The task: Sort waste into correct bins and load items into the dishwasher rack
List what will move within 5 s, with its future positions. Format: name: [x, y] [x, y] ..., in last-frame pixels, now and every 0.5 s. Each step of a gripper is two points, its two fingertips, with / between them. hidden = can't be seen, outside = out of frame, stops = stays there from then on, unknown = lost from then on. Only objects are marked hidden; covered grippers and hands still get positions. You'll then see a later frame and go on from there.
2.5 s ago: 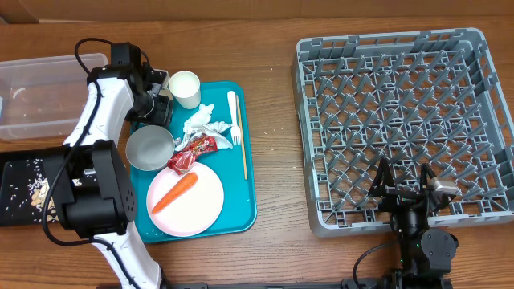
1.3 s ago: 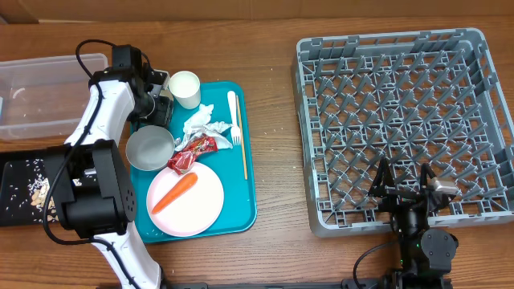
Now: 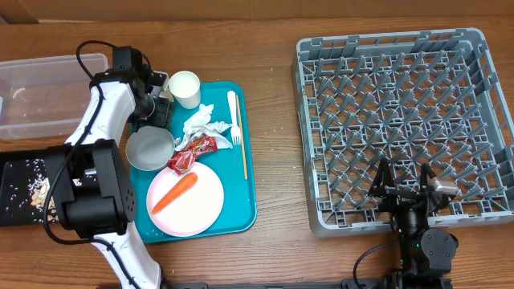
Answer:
white bowl: [151, 104] [151, 104] [141, 108] [136, 105] [131, 100] [128, 95] [110, 113] [89, 136] [67, 160] [63, 156] [55, 156]
grey bowl: [150, 148] [150, 148] [145, 153] stops
white paper cup: [186, 89] [186, 89] [176, 91] [172, 92] stops
robot's left gripper: [147, 117]/[169, 120] [151, 118]/[166, 121] [158, 120]/[161, 120] [154, 112]/[155, 112] [148, 92]/[148, 92] [146, 84]/[146, 84] [98, 92]/[98, 92] [65, 122]/[65, 121] [65, 148]/[65, 147] [58, 146]/[58, 146] [43, 149]/[43, 149]

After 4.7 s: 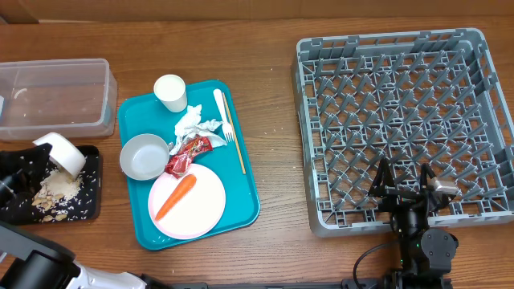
white bowl: [61, 154] [57, 154] [60, 152] [61, 154] [60, 156] [62, 154] [76, 146] [91, 137] [106, 130] [122, 126] [130, 123]
robot's left gripper: [50, 147]/[50, 147] [44, 148]/[44, 148] [43, 144]/[43, 144] [43, 151]/[43, 150] [49, 154]/[49, 154] [46, 152]/[46, 152] [45, 152]/[45, 152] [53, 140]/[53, 140] [122, 118]/[122, 118] [139, 114]/[139, 114] [148, 116]/[148, 116]

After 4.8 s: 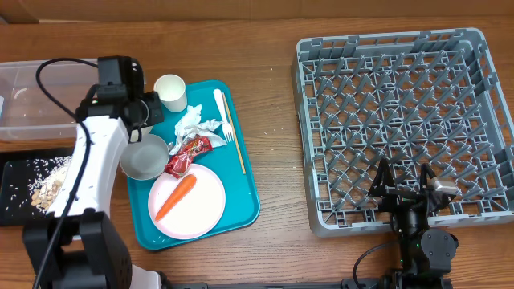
white bowl: [132, 123] [128, 122] [129, 117] [133, 116] [136, 116] [139, 116] stops
robot's left gripper: [149, 113]/[149, 112] [148, 114]/[148, 114] [146, 108]/[146, 108] [148, 109]/[148, 109] [143, 115]/[156, 112] [122, 107]/[162, 97] [154, 140]/[160, 138] [165, 170]/[165, 170] [159, 171]/[160, 171] [156, 153]/[156, 153] [101, 133]/[137, 114]

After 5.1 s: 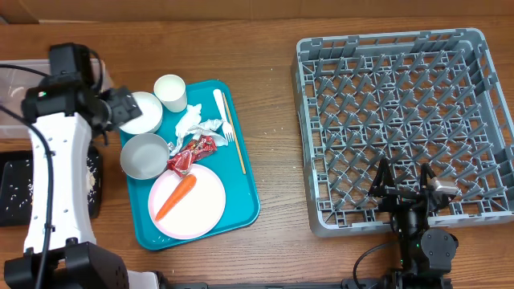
orange carrot: [177, 196] [177, 196] [177, 196] [177, 196] [177, 196] [177, 196] [177, 196] [177, 196] [177, 197] [182, 204] [184, 206]
robot's left gripper: [92, 133]/[130, 111] [68, 134]/[106, 108] [117, 135]/[152, 114] [144, 161]/[187, 151] [151, 180]/[191, 169] [158, 189]/[196, 179] [166, 193]/[201, 184] [170, 186]/[203, 181] [174, 191]/[202, 186] [185, 190]/[201, 187] [182, 203]/[205, 197]

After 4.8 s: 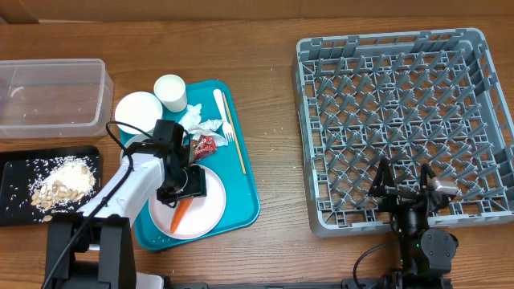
orange carrot: [183, 206] [187, 208] [186, 208] [196, 207] [197, 207] [197, 207] [197, 207] [187, 197] [171, 179] [154, 161] [115, 156]
robot's left gripper: [183, 197]/[205, 193] [180, 204]/[203, 199] [182, 205]/[198, 202] [193, 200]/[204, 196] [188, 206]/[207, 200] [186, 202]/[206, 198] [188, 203]/[206, 202] [191, 203]/[200, 203] [190, 200]/[200, 199] [169, 156]/[179, 154] [96, 150]/[102, 143]

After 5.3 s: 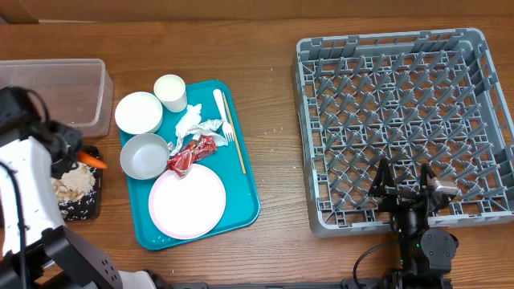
orange carrot: [83, 157] [48, 181] [54, 191] [53, 190] [51, 190] stops
robot's left gripper: [68, 161]/[72, 152] [35, 190]/[35, 181] [37, 201]/[37, 182] [38, 203]/[39, 181] [49, 162]/[50, 136] [114, 138]/[147, 111] [111, 140]/[148, 117] [77, 153]/[100, 116] [78, 158]/[100, 120] stops
robot's right gripper: [384, 159]/[423, 165] [384, 159]/[423, 165] [384, 159]/[423, 165] [384, 159]/[423, 165] [384, 159]/[423, 165] [384, 159]/[423, 165] [384, 159]/[423, 165] [386, 158]/[424, 164] [387, 154]/[406, 159] [380, 170]/[383, 156] [393, 153]/[412, 133]

